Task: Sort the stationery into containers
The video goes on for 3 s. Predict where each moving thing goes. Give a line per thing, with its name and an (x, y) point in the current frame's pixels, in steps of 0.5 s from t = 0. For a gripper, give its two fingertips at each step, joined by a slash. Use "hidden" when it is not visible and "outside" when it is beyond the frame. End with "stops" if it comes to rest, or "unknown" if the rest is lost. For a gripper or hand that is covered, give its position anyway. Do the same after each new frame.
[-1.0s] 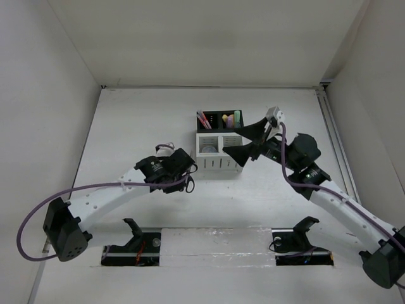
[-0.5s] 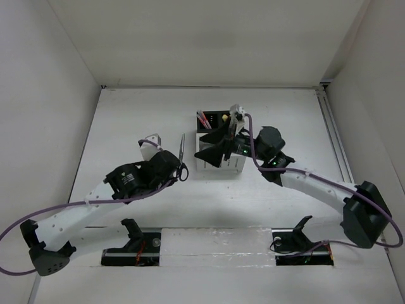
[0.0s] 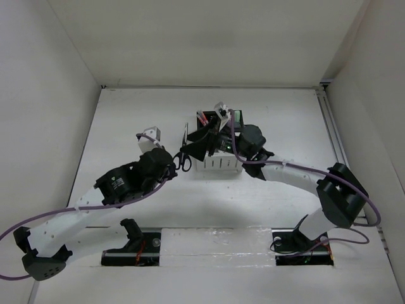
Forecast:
black-handled scissors: (184, 151) (199, 134) (220, 127) (235, 137) (234, 139) (231, 142) (230, 145)
robot's left gripper: (173, 164)/(174, 164) (160, 164)/(183, 159) (140, 159)/(165, 152) (136, 159)/(161, 152) (133, 159)/(158, 152) (131, 162)/(156, 152) (99, 161)/(120, 145)
robot's right gripper: (180, 148)/(185, 137) (179, 135)/(179, 135) (223, 110)/(223, 110) (228, 129)/(228, 128) (223, 139)/(229, 120) (242, 119)/(263, 106) (300, 141)/(327, 140)

